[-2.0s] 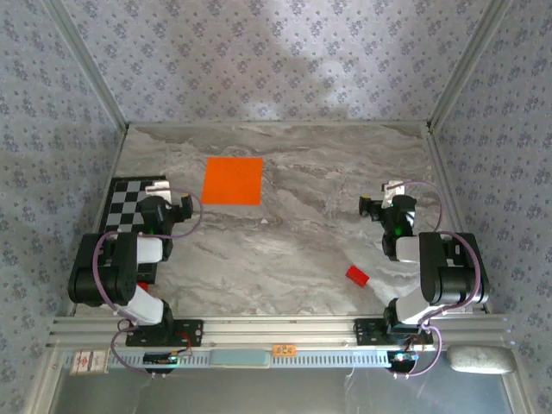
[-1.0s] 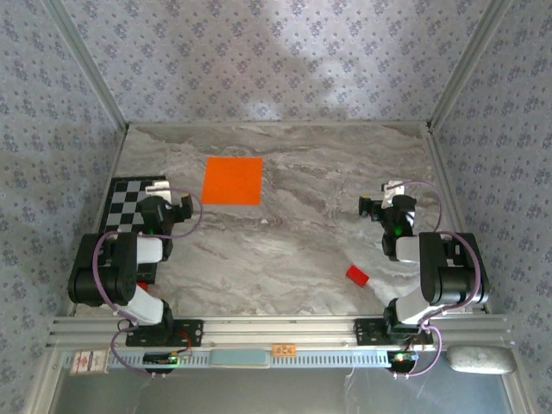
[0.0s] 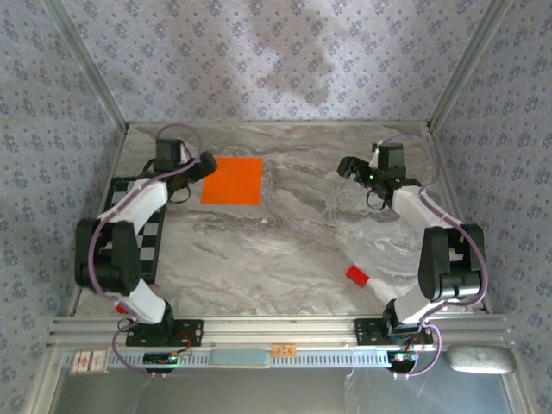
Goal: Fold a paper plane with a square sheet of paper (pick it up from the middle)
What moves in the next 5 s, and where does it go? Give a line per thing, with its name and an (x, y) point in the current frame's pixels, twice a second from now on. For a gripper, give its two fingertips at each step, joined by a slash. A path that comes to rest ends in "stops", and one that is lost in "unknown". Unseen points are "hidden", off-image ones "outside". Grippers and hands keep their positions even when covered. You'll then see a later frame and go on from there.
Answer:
orange square paper: (232, 180) (232, 180) (238, 189) (243, 226) (245, 241) (245, 241) (245, 240) (244, 239) (254, 230) (278, 210) (274, 219)
robot's left gripper: (187, 177)/(211, 163) (222, 182)/(244, 171) (230, 198)/(253, 188) (236, 243)/(261, 233) (232, 223)/(261, 223) (233, 234)/(258, 237) (234, 235)/(258, 239) (234, 236)/(257, 238) (250, 229)/(258, 229) (273, 208)/(278, 206) (266, 220)/(270, 218)
robot's right gripper: (343, 166)/(368, 177) (323, 174)/(346, 186) (323, 176)/(345, 188) (322, 179)/(344, 191) (325, 181)/(349, 192) (326, 181)/(349, 191) (326, 181)/(349, 191) (326, 181)/(349, 192) (326, 181)/(349, 192) (318, 183)/(334, 194) (294, 211)/(299, 214)

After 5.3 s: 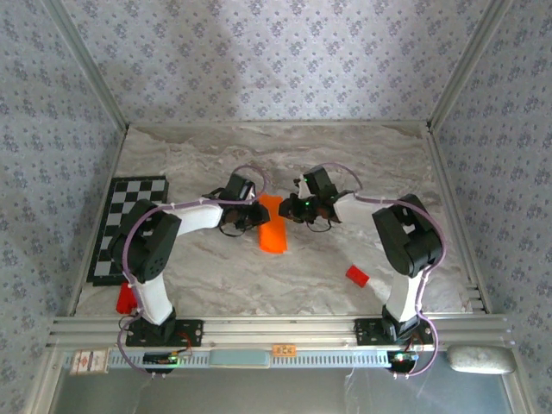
robot's left gripper: (263, 222)/(267, 220) (260, 224)/(266, 221) (251, 228)/(263, 223) (252, 230)/(261, 227) (252, 230)/(261, 228) (252, 231)/(261, 228) (252, 231)/(261, 228) (252, 231)/(261, 229) (252, 231)/(261, 229) (245, 220)/(256, 217) (266, 218)/(270, 217)
robot's right gripper: (279, 213)/(282, 215) (278, 222)/(280, 222) (277, 222)/(280, 223) (280, 214)/(284, 216) (303, 206)/(308, 209) (301, 205)/(306, 208) (285, 211)/(289, 213) (273, 220)/(275, 221) (274, 226)/(276, 227) stops

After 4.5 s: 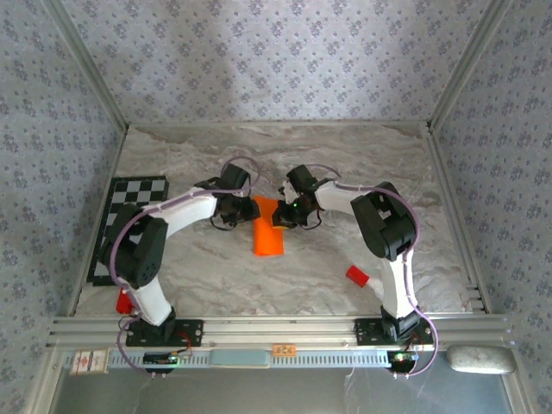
robot's left gripper: (245, 220)/(256, 216) (266, 219)/(270, 217) (265, 231)/(268, 229) (256, 232)/(259, 230) (257, 221)/(260, 219) (258, 222)/(261, 220) (250, 217)/(253, 215) (259, 214)/(261, 213) (243, 208)/(246, 206) (256, 208)/(259, 206) (245, 197)/(247, 195)

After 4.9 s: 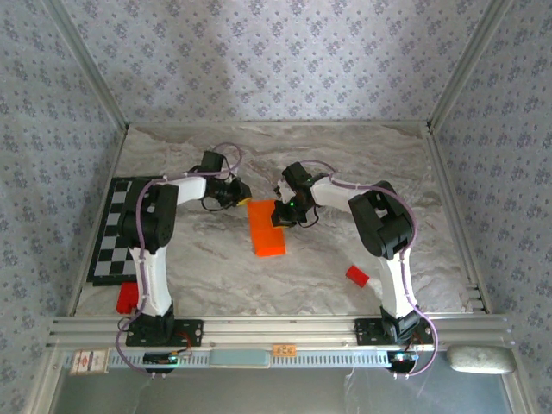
robot's left gripper: (248, 199)/(251, 197) (253, 208)/(255, 207) (261, 235)/(262, 235) (249, 242)/(251, 241) (263, 235)/(264, 234) (257, 246)/(259, 245) (261, 243)/(263, 243) (258, 253)/(260, 252) (247, 258)/(250, 257) (253, 222)/(261, 217) (263, 219)/(267, 216)
robot's right gripper: (277, 229)/(278, 229) (277, 229)/(278, 229) (277, 229)/(278, 229) (277, 229)/(278, 229) (277, 229)/(278, 229) (277, 229)/(278, 229) (277, 229)/(278, 229) (277, 229)/(278, 229) (277, 228)/(277, 228) (275, 215)/(278, 216) (279, 212)/(282, 213)

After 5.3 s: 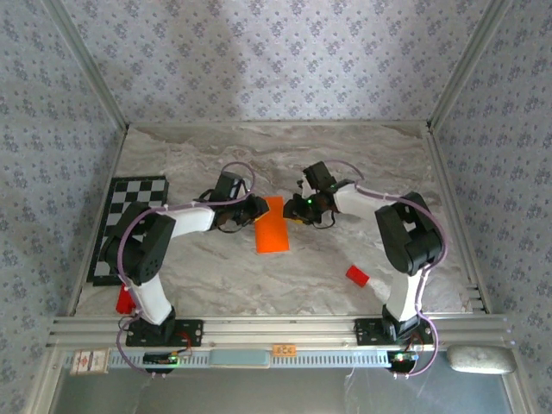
robot's right gripper: (285, 217)/(292, 219) (290, 231)/(300, 235) (284, 237)/(294, 241) (283, 241)/(289, 245) (285, 241)/(289, 243) (287, 238)/(287, 238) (292, 241)/(292, 241) (284, 233)/(284, 234) (274, 229)/(274, 229) stops

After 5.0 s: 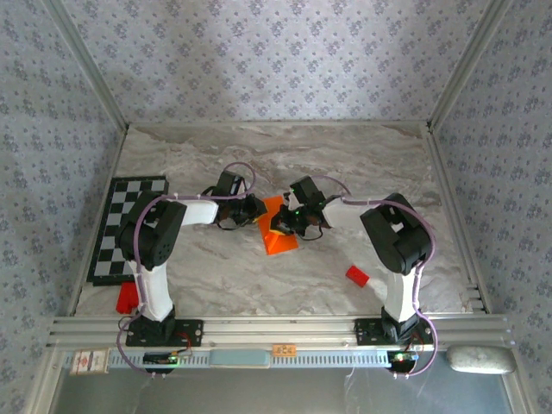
robot's left gripper: (264, 215)/(267, 213) (264, 215)/(267, 213) (264, 215)/(267, 213) (264, 215)/(267, 213) (264, 215)/(267, 213) (265, 215)/(267, 213) (265, 215)/(267, 213) (265, 215)/(267, 213) (250, 204)/(254, 199) (253, 209)/(255, 207) (265, 225)/(265, 225)

